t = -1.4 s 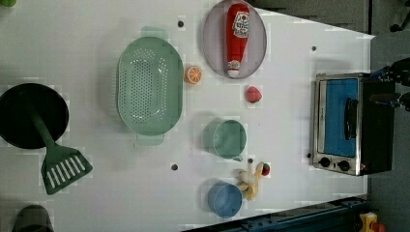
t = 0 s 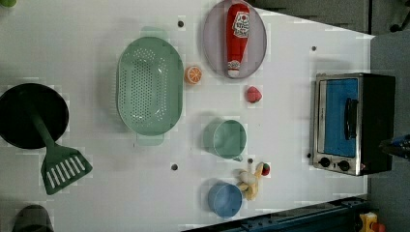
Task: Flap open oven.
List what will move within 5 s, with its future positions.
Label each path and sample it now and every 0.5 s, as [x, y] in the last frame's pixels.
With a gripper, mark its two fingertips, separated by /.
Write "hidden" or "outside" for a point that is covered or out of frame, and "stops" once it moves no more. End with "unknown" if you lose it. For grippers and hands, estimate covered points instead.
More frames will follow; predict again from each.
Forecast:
blue toaster oven door: [338, 118] [338, 118] [338, 118] [338, 118] [338, 118] [338, 118] [334, 118] [328, 118] [322, 118] [315, 117] [307, 116]
robot gripper: [381, 145]/[383, 147] [385, 139]/[382, 139] [384, 132]/[378, 132] [375, 125]/[369, 124] [360, 123]/[356, 123] [354, 122]/[349, 121] [342, 120]/[337, 120] [328, 119]/[324, 119] [315, 117]/[312, 117] [303, 115]/[301, 115] [292, 112]/[290, 112]

